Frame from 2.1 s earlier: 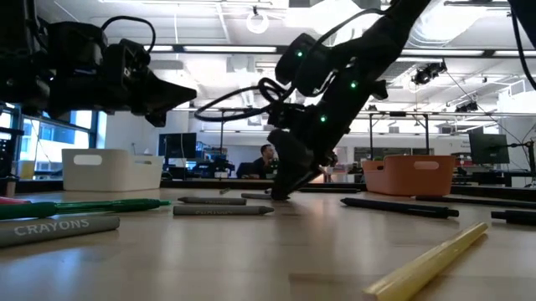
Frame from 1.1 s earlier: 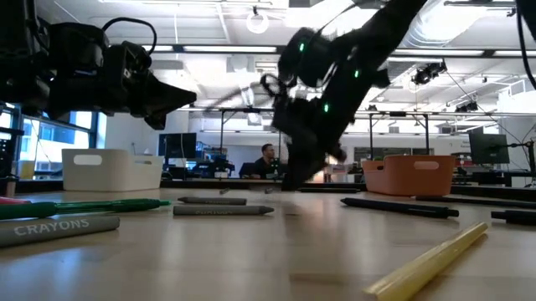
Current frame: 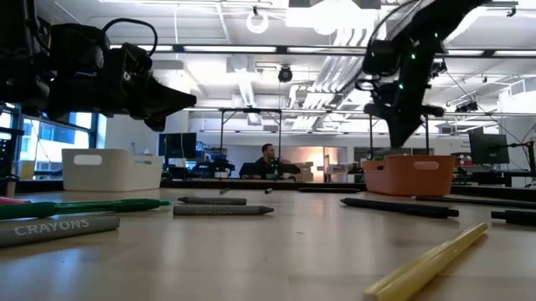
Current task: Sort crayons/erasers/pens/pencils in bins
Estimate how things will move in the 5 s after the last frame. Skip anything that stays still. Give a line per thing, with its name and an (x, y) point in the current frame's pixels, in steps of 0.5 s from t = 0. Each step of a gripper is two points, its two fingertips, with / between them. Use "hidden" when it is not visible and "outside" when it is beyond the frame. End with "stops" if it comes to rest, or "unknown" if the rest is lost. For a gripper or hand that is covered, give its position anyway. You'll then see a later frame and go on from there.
thin dark pen: (475, 201) (475, 201) (475, 201) (475, 201) (475, 201) (475, 201) (475, 201) (475, 201) (474, 201) (437, 184) (332, 127)
robot's right gripper: (395, 149)/(397, 149) (407, 172)/(409, 172) (410, 183)/(413, 183) (407, 163)/(414, 162) (379, 133)/(379, 133) (370, 113)/(371, 113) (402, 140)/(402, 140) (456, 195)/(461, 194) (462, 207)/(464, 206) (438, 189)/(438, 190) (319, 115)/(319, 115)

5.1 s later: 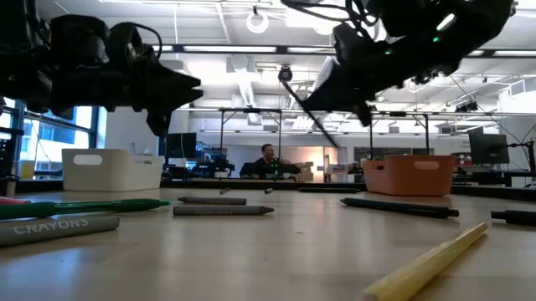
thin dark pen: (310, 115) (246, 88) (224, 71) (224, 71) (210, 64) (179, 64) (125, 82) (125, 104) (127, 132) (124, 146) hidden
robot's left gripper: (204, 93)/(202, 85) (225, 72)/(223, 58) (226, 63)/(224, 48) (224, 49)/(224, 47) (214, 33)/(214, 33) (194, 45)/(194, 45) (139, 64)/(139, 64) (143, 93)/(143, 93) (147, 126)/(147, 126) (144, 146)/(144, 146) (143, 161)/(144, 161)
robot's right gripper: (301, 106)/(301, 106) (237, 75)/(237, 75) (221, 61)/(221, 61) (221, 62)/(221, 65) (227, 61)/(233, 76) (278, 87)/(278, 88) (284, 100)/(284, 100) (284, 97)/(284, 97) (285, 91)/(285, 91) (286, 85)/(286, 85) (287, 86)/(287, 86)

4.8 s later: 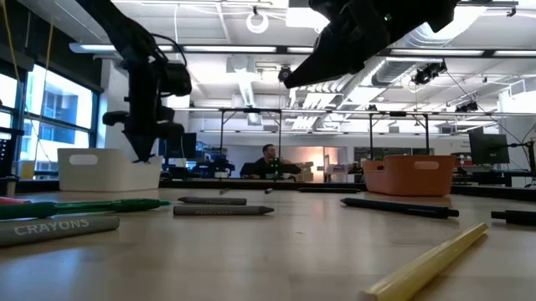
robot's left gripper: (143, 158)/(143, 158) (143, 152)/(148, 153) (169, 90)/(169, 90) (151, 53)/(151, 53) (138, 53)/(138, 53) (136, 66)/(136, 66) (142, 72)/(142, 72) stops
robot's right gripper: (286, 85)/(286, 85) (287, 86)/(287, 86) (282, 84)/(282, 84) (266, 87)/(266, 87) (261, 86)/(261, 86) (245, 106)/(245, 106) (230, 150)/(233, 152) (231, 189)/(236, 189) (238, 200)/(242, 199) (240, 216)/(242, 215) (230, 188)/(231, 188)

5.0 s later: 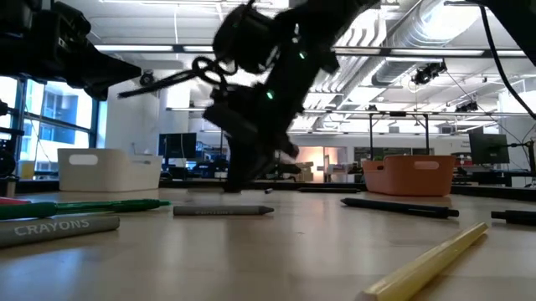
gray crayon: (214, 191) (219, 122) (243, 126) (272, 133) (297, 135) (329, 126) (380, 144) hidden hidden hidden hidden
robot's right gripper: (230, 188)/(231, 188) (229, 120)/(230, 120) (244, 117)/(246, 117) (279, 130)/(281, 130) (305, 132)/(307, 132) (339, 115)/(340, 114) (388, 134)/(389, 133) (419, 156)/(420, 155) (416, 157)/(417, 156) (413, 158)/(414, 158) (406, 165)/(407, 165)

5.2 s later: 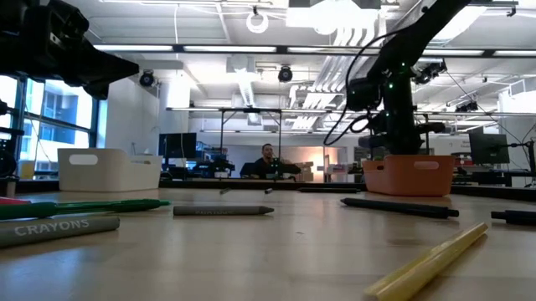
robot's right gripper: (405, 172)/(406, 172) (406, 180)/(408, 179) (404, 173)/(412, 170) (385, 161)/(385, 160) (345, 143)/(345, 143) (288, 119)/(288, 119) (237, 113)/(237, 113) (201, 127)/(201, 127) (197, 139)/(197, 139) (239, 143)/(239, 143) (354, 145)/(355, 146)

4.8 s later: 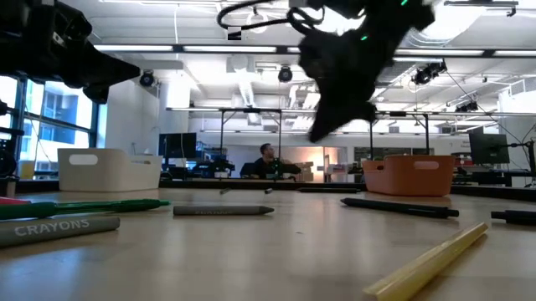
black click pen: (399, 208) (399, 208) (401, 207) (382, 187) (227, 88) (209, 54) (209, 50) (209, 50) (209, 50) (174, 56) (74, 50)
robot's left gripper: (141, 72)/(141, 72) (143, 84)/(141, 80) (144, 85)/(142, 81) (144, 75)/(142, 70) (144, 58)/(143, 56) (165, 45)/(159, 30) (194, 30)/(189, 13) (216, 21)/(212, 7) (216, 11)/(216, 9) (213, 30)/(212, 29) (128, 35)/(128, 33)
robot's right gripper: (311, 142)/(311, 142) (378, 162)/(390, 166) (385, 211)/(398, 210) (362, 187)/(363, 187) (222, 82)/(223, 83) (206, 46)/(206, 47) (206, 45)/(206, 46) (206, 44)/(206, 45) (210, 43)/(213, 57) (274, 92)/(273, 94) (303, 122)/(303, 122)

